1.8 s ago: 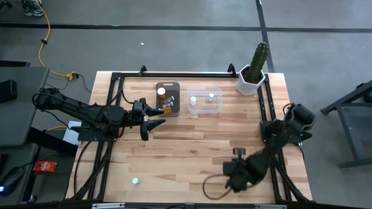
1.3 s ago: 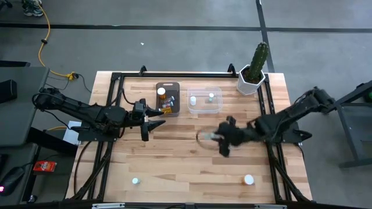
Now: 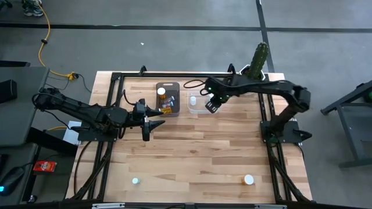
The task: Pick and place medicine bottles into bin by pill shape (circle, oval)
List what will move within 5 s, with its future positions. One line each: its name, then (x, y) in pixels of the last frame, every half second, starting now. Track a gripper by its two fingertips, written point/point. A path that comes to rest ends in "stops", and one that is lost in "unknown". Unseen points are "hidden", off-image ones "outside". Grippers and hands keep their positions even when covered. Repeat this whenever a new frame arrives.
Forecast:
robot's left gripper: (164, 114)/(165, 121) (163, 113)/(165, 120) (164, 113)/(165, 120) (164, 114)/(165, 121) (164, 114)/(165, 121) (164, 128)/(163, 137) (143, 162)/(139, 175) (137, 173)/(132, 185) (138, 176)/(134, 186) (137, 176)/(134, 184) (137, 178)/(135, 182)
robot's right gripper: (214, 103)/(216, 101) (212, 106)/(216, 103) (210, 99)/(215, 94) (204, 121)/(205, 115) (205, 124)/(205, 118) stops

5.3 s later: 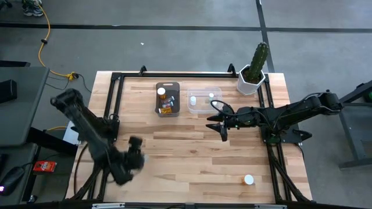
small green bottle with white cap: (144, 159) (159, 148) (174, 136) (187, 125) (189, 113) (192, 102) hidden hidden hidden (195, 107) (195, 107)
robot's left gripper: (144, 157)/(142, 162) (160, 112)/(162, 116) (179, 123)/(180, 128) (182, 126)/(183, 130) (182, 124)/(183, 128) (187, 100)/(189, 104) (199, 100)/(199, 104) (195, 101)/(196, 105) (194, 101)/(195, 107) (194, 89)/(196, 97) (180, 99)/(180, 106)

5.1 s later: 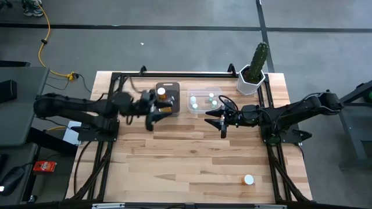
orange pill bottle with white cap: (248, 180) (248, 180) (248, 180) (248, 180) hidden hidden hidden hidden hidden (185, 117) (185, 117)
robot's left gripper: (174, 104)/(174, 111) (162, 104)/(162, 111) stops
robot's right gripper: (204, 119)/(205, 113) (204, 119)/(205, 114) (214, 141)/(215, 135) (241, 178)/(247, 170) (243, 183)/(255, 178) (243, 184)/(254, 180) (244, 180)/(251, 177) (215, 142)/(219, 137) (189, 119)/(190, 112) stops

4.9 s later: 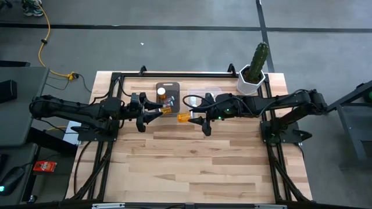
orange pill bottle with white cap: (185, 117) (185, 115) (185, 114) (183, 110) (177, 102) (173, 105) (173, 106) stops
robot's right gripper: (189, 119)/(190, 113) (189, 119)/(190, 113) (189, 119)/(190, 112) (187, 110)/(190, 104) (179, 106)/(182, 100) (175, 107)/(179, 102) (175, 107)/(179, 102) (173, 108)/(180, 101) (194, 111)/(199, 101) (208, 120)/(211, 109) (209, 119)/(211, 106)

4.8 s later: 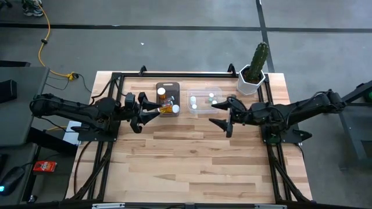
robot's left gripper: (161, 106)/(160, 113) (158, 106)/(158, 112) (150, 114)/(150, 114) (150, 119)/(150, 119) stops
robot's right gripper: (209, 119)/(211, 106) (209, 119)/(211, 107) (209, 119)/(211, 107) (209, 117)/(211, 109) (214, 118)/(214, 117) (226, 121)/(226, 121) (236, 118)/(236, 118) (233, 120)/(233, 120) stops

